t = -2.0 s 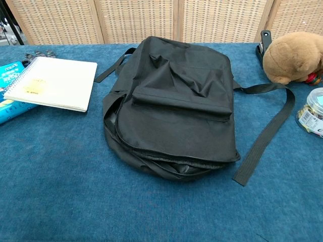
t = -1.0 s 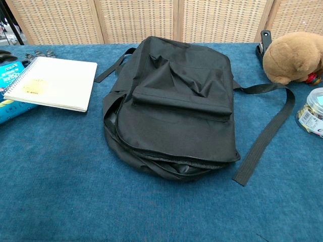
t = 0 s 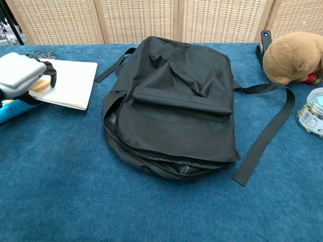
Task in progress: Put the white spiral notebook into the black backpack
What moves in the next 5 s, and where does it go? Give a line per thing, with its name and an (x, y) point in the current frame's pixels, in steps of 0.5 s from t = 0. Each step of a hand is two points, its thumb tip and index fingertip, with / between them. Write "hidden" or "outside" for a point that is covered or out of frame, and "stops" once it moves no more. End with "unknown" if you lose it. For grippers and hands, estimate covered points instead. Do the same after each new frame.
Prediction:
white spiral notebook: (54, 82) (50, 69) (41, 51) (37, 44) (39, 45) (39, 46) (38, 47) (39, 43) (44, 40) (52, 45) (76, 60)
left robot hand: (44, 100)/(53, 87) (34, 72)/(36, 67) (23, 41)/(27, 30) (12, 27)/(15, 13) (14, 28)/(17, 12) (15, 30)/(18, 14) (11, 31)/(14, 15) (9, 27)/(12, 10) (8, 21)/(11, 3) outside (21, 33)/(20, 3)
right robot hand: outside outside (322, 141)/(288, 87) (251, 166)/(213, 113) (213, 168)/(184, 126) (200, 169)/(178, 134) (196, 153)/(187, 141) (198, 126)/(193, 118) (206, 94)/(201, 84) (217, 73)/(214, 64) (211, 70)/(208, 60)

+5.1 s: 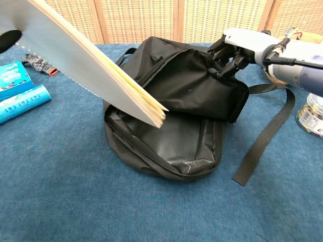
white spiral notebook: (82, 63) (117, 79) (152, 94) (164, 111) (166, 120) (169, 117) (168, 110) (165, 106) (168, 105) (180, 105) (189, 103)
black backpack: (173, 106) (173, 105) (173, 103) (175, 102) (176, 102) (176, 101) (176, 100) (176, 100) (175, 100) (178, 97) (180, 95)
left robot hand: (21, 33)/(20, 3) (75, 59)/(71, 24) (118, 78)/(120, 62) (131, 103)/(134, 97) (132, 119)/(136, 114) (136, 122)/(139, 116) (133, 115)/(136, 109) (130, 110)/(133, 103) (134, 109)/(137, 102) (147, 111)/(150, 103) (158, 110)/(161, 102)
right robot hand: (209, 71)/(206, 60) (206, 67)/(203, 57) (210, 58)/(208, 48) (213, 55)/(212, 44) (213, 57)/(211, 46) (212, 58)/(210, 46) (212, 57)/(210, 46) (211, 57)/(209, 46) (207, 57)/(204, 45) (199, 52)/(197, 40) (187, 50)/(184, 36)

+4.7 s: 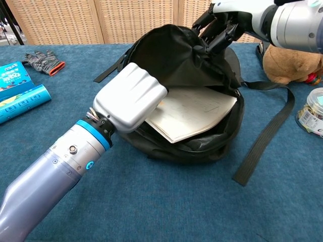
white spiral notebook: (185, 104) (193, 103) (197, 100) (193, 102) (186, 110) (183, 112) (180, 114) stops
black backpack: (179, 95) (180, 94) (180, 93) (182, 93) (183, 94) (183, 96) (183, 99) stops
left robot hand: (152, 111)/(155, 103) (161, 109)/(165, 101) (166, 106)/(170, 98) (163, 106)/(175, 89) (150, 112)/(180, 74) (119, 112)/(152, 66) (88, 111)/(121, 58) (44, 88)/(71, 30) (28, 88)/(50, 35) (23, 85)/(42, 33) (10, 82)/(21, 19)
right robot hand: (194, 49)/(192, 36) (182, 51)/(179, 37) (176, 51)/(173, 35) (181, 47)/(178, 32) (188, 45)/(185, 31) (195, 49)/(193, 36) (203, 55)/(201, 42) (195, 87)/(192, 73) (164, 127)/(150, 75) (196, 103)/(175, 42) (280, 76)/(252, 24)

